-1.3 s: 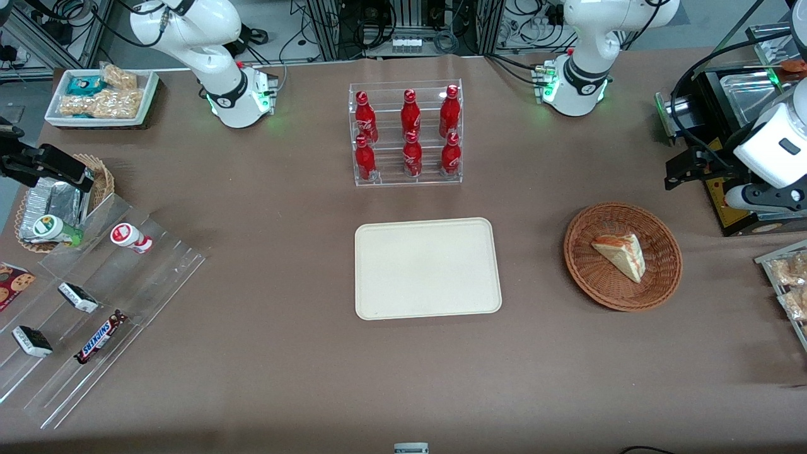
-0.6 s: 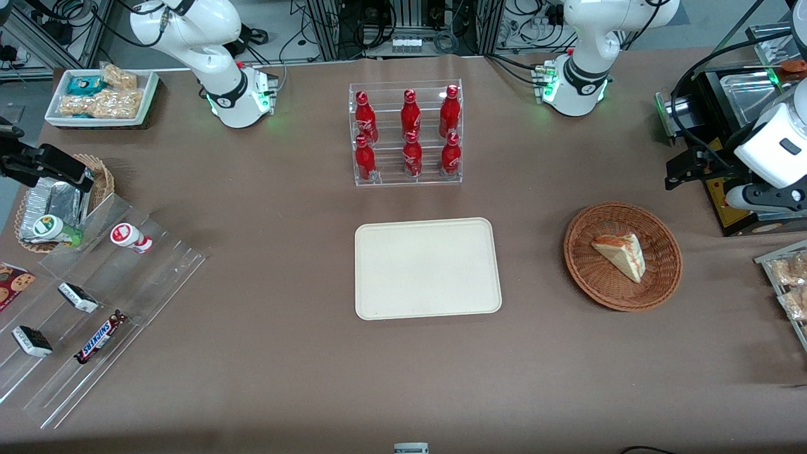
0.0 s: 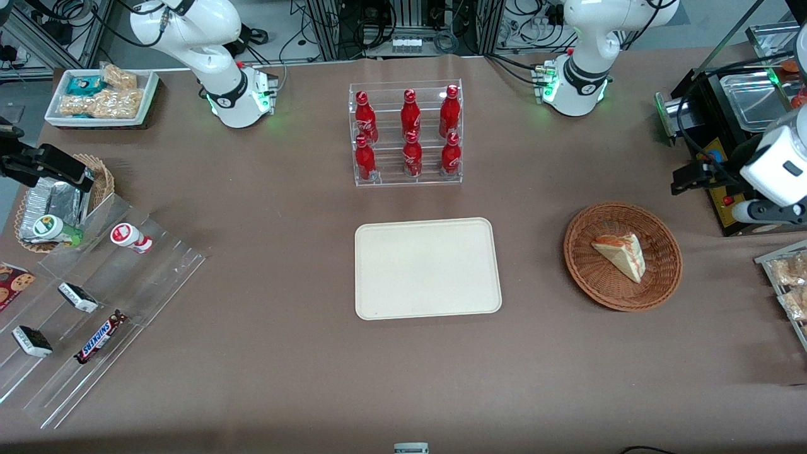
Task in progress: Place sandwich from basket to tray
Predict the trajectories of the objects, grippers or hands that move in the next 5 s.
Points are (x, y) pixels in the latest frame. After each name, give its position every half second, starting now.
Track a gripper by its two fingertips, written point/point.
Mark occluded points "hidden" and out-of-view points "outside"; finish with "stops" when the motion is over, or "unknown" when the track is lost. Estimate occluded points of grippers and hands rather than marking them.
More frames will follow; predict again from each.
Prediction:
triangular sandwich: (622, 255) (622, 255) (622, 255) (621, 255) (612, 258) (603, 262) (572, 265) (509, 269) (447, 272) (423, 273) (422, 272)
gripper: (675, 190)/(726, 191) (646, 221)/(688, 220) (635, 239)/(667, 224) (630, 262)/(644, 232) (621, 259)/(631, 236) (629, 259)/(633, 250) (559, 257)/(563, 253) (475, 262)/(479, 259) (426, 261)/(431, 259) (423, 261)/(429, 260) (409, 262)/(438, 256)

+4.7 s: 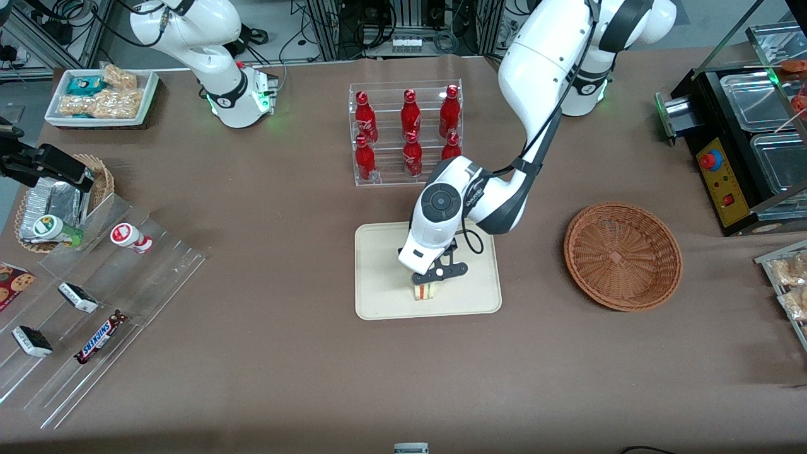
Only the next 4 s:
gripper: (417, 262)/(434, 259) (413, 251)/(450, 243) (483, 265)/(522, 253) (571, 259)/(612, 248) (635, 228)/(681, 223) (664, 197)/(714, 196) (666, 193)/(718, 193) (664, 192)/(715, 193) (659, 192)/(711, 194)

